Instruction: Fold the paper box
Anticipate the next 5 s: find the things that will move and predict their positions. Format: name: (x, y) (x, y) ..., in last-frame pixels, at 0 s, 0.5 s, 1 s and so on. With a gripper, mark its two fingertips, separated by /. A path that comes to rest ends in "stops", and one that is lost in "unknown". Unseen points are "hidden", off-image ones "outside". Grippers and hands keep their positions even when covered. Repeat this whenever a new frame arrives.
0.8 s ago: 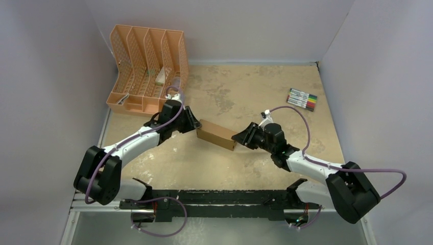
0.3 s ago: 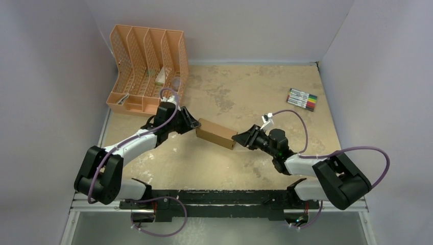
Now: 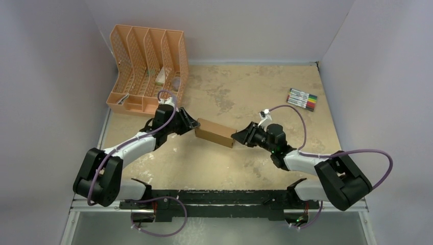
brown cardboard box: (215, 133) (209, 129) (210, 131) (210, 128) (211, 127) (211, 125) (211, 125) (211, 125) (211, 125) (209, 131) (207, 142)
robot's left gripper: (194, 128)/(199, 126) (189, 132)/(193, 130) (186, 136)/(192, 132) (190, 129)/(194, 127) (190, 129)/(192, 127) (191, 127)/(193, 125) (190, 127)/(193, 124) (191, 128)/(193, 125) (190, 127)/(193, 125) (185, 134)/(190, 131) (178, 142)/(184, 137)
robot's right gripper: (232, 137)/(235, 137) (226, 123)/(228, 123) (229, 126)/(232, 126) (229, 123)/(230, 123) (231, 121)/(231, 121) (231, 120)/(232, 120) (232, 120)/(233, 120) (232, 119)/(233, 119) (232, 119)/(233, 119) (236, 127)/(238, 127) (242, 129)/(250, 130)

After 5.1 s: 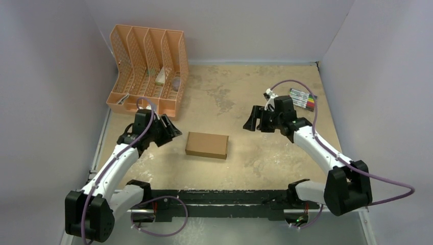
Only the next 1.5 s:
robot's left gripper: (172, 138)/(181, 133) (136, 125)/(156, 114) (108, 132)/(129, 118) (103, 141)/(122, 125)
robot's right gripper: (245, 126)/(257, 127) (276, 110)/(297, 113) (304, 122)/(329, 126) (300, 127)/(324, 130)

